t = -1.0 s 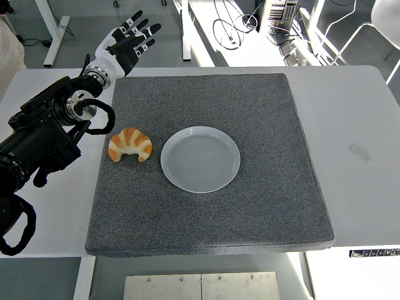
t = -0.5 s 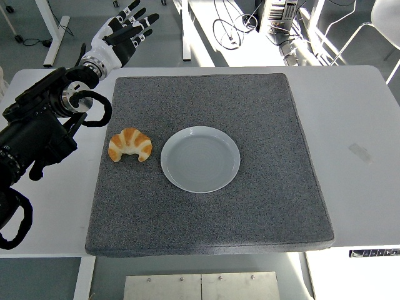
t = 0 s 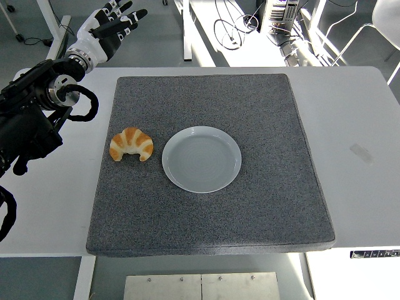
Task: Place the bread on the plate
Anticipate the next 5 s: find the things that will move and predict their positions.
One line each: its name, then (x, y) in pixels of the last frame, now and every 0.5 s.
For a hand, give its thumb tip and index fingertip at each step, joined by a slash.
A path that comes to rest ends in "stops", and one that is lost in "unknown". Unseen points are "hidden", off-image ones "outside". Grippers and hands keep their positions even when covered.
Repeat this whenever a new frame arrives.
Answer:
croissant: (130, 143) (130, 143) (130, 143) (130, 143) (130, 143) (130, 143) (130, 143) (131, 141) (134, 119) (157, 92) (195, 121)
five-fingered robot hand: (146, 12)/(138, 24) (172, 42)/(153, 34) (156, 110)/(166, 58) (121, 133)/(146, 88) (116, 154)/(142, 112) (120, 160)/(145, 118) (127, 156)/(149, 121) (131, 151)/(148, 131) (135, 127)/(150, 111) (157, 100)/(174, 83) (195, 129)/(214, 115)

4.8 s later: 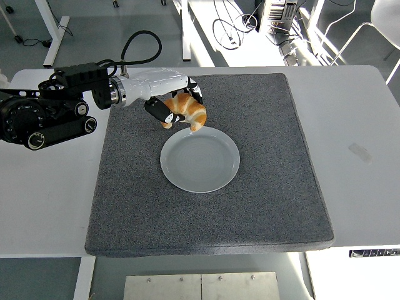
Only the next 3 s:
croissant: (184, 111) (216, 142) (212, 150) (209, 153) stops
five-fingered robot hand: (184, 118)/(202, 103) (216, 148)/(236, 136) (212, 155)/(230, 144) (208, 159)/(226, 148) (208, 139)/(242, 101) (214, 103)/(235, 51) (166, 19)/(141, 11)

